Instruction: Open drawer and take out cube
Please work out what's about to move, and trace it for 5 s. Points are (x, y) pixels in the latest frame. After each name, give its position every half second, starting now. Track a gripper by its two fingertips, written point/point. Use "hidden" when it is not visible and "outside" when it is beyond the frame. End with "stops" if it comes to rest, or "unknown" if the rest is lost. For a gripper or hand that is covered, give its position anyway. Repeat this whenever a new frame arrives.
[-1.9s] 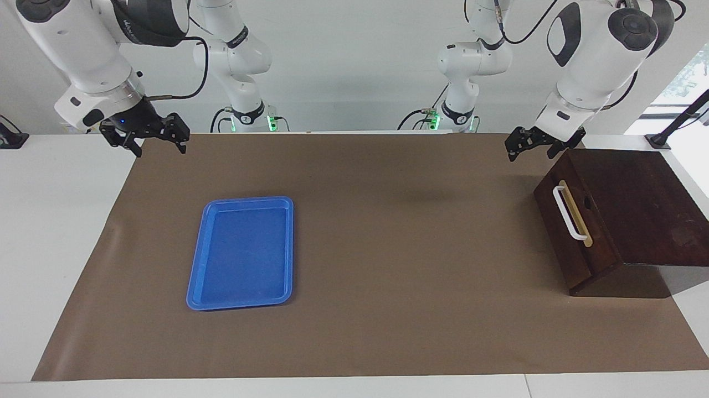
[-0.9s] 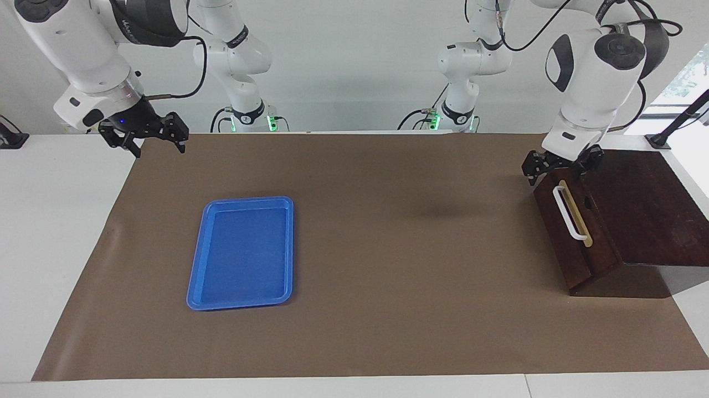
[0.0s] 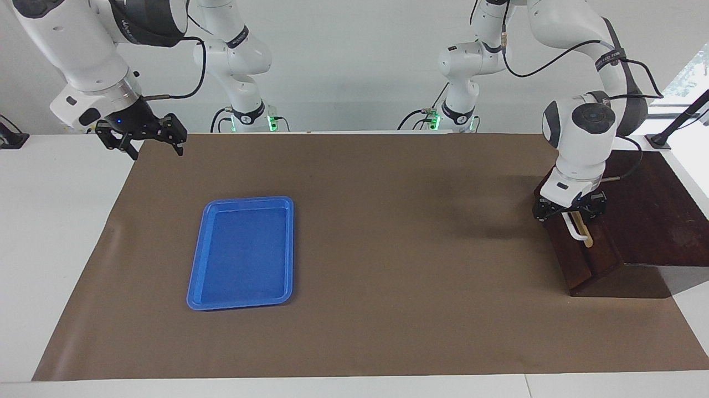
yellow cube: hidden hidden (564, 201) (546, 201) (546, 201) (546, 201) (546, 201) (546, 201) (546, 201) (553, 194) (507, 181)
wooden drawer with white handle: (616, 217) (614, 217) (576, 217) (558, 217) stops
robot's left gripper: (546, 225)/(584, 222) (534, 229)/(569, 225) (498, 231)/(533, 228) (478, 227)/(513, 224) (492, 211)/(528, 205) (552, 208)/(583, 196) (545, 212)/(574, 200) (538, 211)/(564, 198) (541, 213)/(563, 202) (552, 206)/(567, 197) (514, 194)/(523, 180)
robot's right gripper: (137, 157)/(179, 153) (139, 157)/(181, 153) (141, 160)/(183, 153) (150, 158)/(190, 152) (154, 158)/(194, 152) (166, 157)/(205, 154) (187, 156)/(223, 157) (206, 156)/(238, 161) (238, 162)/(266, 172) (256, 168)/(282, 180) (294, 172)/(314, 190)

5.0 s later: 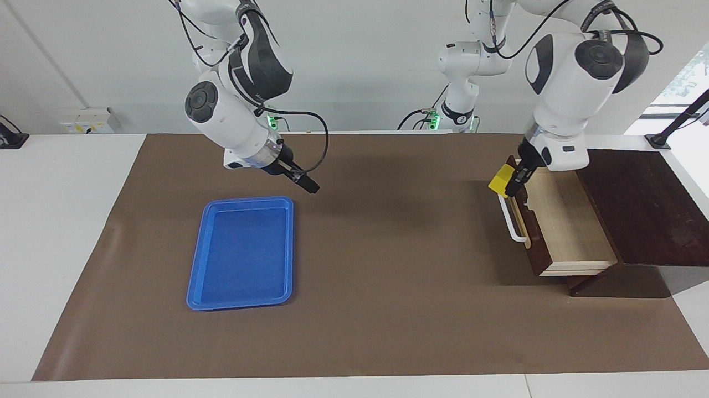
yellow cube: (504, 180) (427, 185) (397, 190) (390, 189) (388, 188) (388, 188) (389, 188) (384, 191) (325, 216) (273, 232) (247, 235)
wooden drawer with white handle: (558, 217) (558, 217) (558, 217) (558, 217) (558, 217) (558, 217) (558, 217) (558, 217) (558, 217) (559, 217) (586, 217)
robot's left gripper: (510, 194)/(519, 180) (433, 195)/(434, 180) (407, 199)/(401, 185) (401, 196)/(395, 182) (400, 196)/(393, 181) (400, 196)/(394, 182) (401, 197)/(394, 183) (416, 204)/(405, 180) (482, 221)/(465, 197) (526, 231)/(510, 205) (552, 230)/(538, 203)
robot's right gripper: (296, 172)/(316, 190) (336, 175)/(350, 197) (365, 183)/(376, 206) (377, 184)/(387, 208) (379, 184)/(389, 207) (381, 186)/(389, 206) (383, 190)/(389, 204) (382, 190)/(388, 205) (330, 214)/(331, 231) (275, 231)/(273, 248) (249, 235)/(247, 250)

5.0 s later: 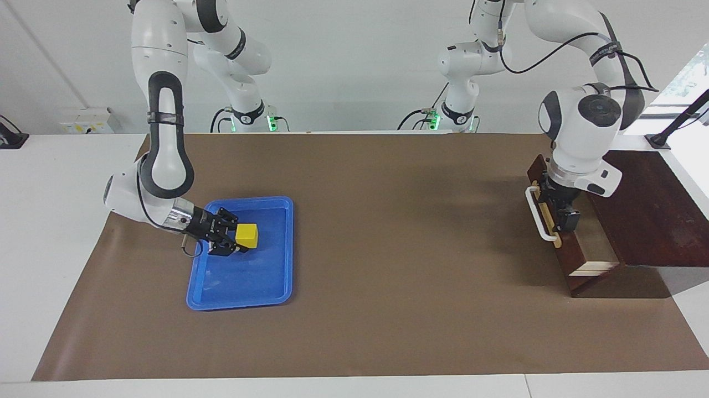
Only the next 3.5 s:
wooden drawer with white handle: (587, 217) (610, 217) (616, 217) stops
robot's left gripper: (555, 230)/(540, 203) (580, 227)/(565, 201) (585, 226)/(572, 199) (563, 228)/(557, 201) (533, 191)/(554, 172) (511, 172)/(542, 163) (502, 165)/(536, 160) (502, 162)/(536, 157)
robot's right gripper: (249, 235)/(247, 250) (249, 230)/(246, 253) (244, 225)/(244, 249) (229, 209)/(237, 231) (209, 184)/(234, 198) (171, 165)/(209, 165) (165, 148)/(205, 146) (165, 158)/(204, 156)

